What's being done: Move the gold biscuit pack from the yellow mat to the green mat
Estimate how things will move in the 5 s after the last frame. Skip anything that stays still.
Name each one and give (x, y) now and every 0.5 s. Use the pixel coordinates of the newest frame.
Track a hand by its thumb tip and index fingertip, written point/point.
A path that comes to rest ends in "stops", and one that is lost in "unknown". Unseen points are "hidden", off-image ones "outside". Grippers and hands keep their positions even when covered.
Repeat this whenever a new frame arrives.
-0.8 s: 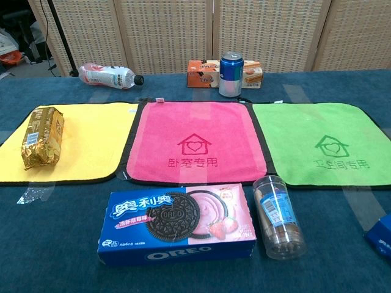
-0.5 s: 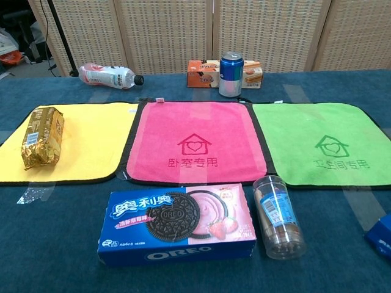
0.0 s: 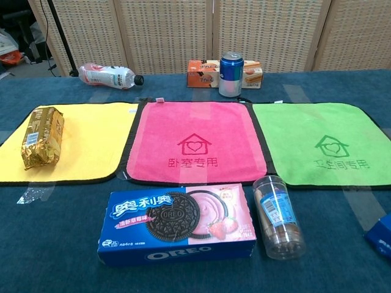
gold biscuit pack: (43, 137) (43, 137) (43, 137) (60, 135) (86, 131) (124, 130) (167, 133) (203, 138) (210, 139) stops
left robot hand: outside outside (18, 101)/(19, 110) (48, 99)/(51, 109) (80, 93)/(82, 103) (120, 91)/(121, 101) (163, 97)/(164, 107) (200, 99)/(203, 110) (181, 71)/(180, 87) (80, 26)/(68, 55) outside

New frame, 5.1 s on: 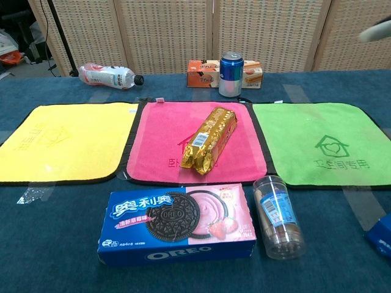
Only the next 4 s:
gold biscuit pack: (210, 139) (210, 139) (210, 139) (210, 139) (236, 135) (288, 128) (318, 123) stops
right robot hand: (390, 52)/(360, 38) (262, 83)/(233, 98) (183, 106)/(164, 129) (184, 122)/(173, 140) (233, 126)/(222, 142) (290, 126)/(279, 143) (326, 116)/(310, 128) (342, 98)/(301, 89) outside

